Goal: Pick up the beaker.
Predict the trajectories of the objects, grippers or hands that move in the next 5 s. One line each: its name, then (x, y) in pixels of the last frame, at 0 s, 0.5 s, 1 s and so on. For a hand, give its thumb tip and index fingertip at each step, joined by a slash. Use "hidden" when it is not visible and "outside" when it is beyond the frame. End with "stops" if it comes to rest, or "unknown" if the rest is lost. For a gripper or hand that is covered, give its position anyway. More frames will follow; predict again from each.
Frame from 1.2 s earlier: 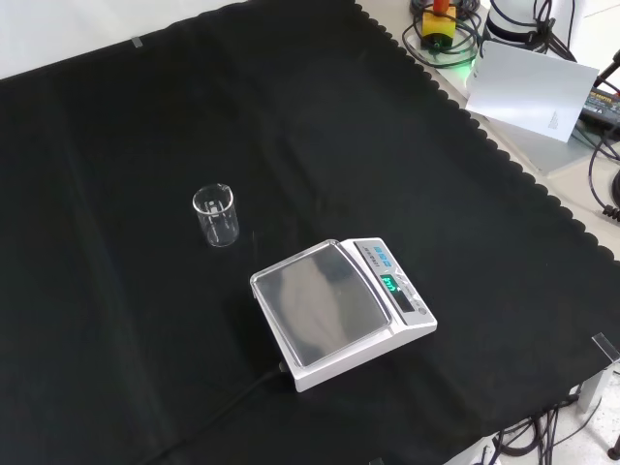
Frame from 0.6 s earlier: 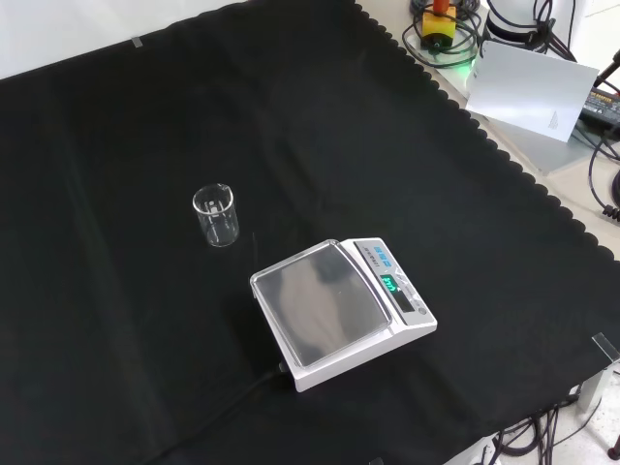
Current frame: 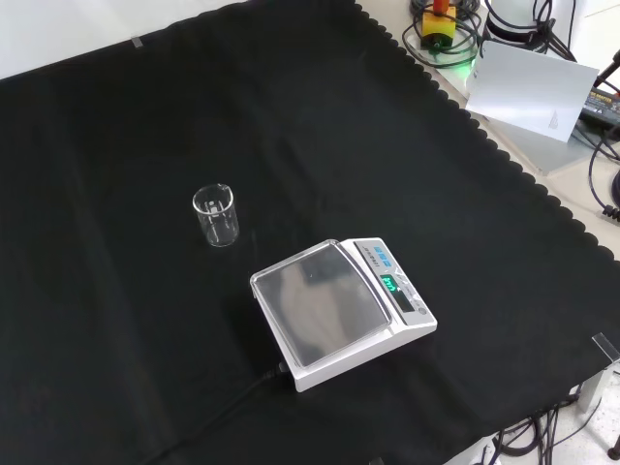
white five-fingered robot hand: outside (319, 47)/(215, 16) (298, 90)/(199, 66) (278, 132)/(182, 115) (258, 174)/(166, 164) (238, 181)/(150, 171) (246, 199)/(159, 193) (244, 208)/(159, 204) (243, 222)/(161, 219) (240, 224)/(172, 220) (239, 225)/(184, 218)

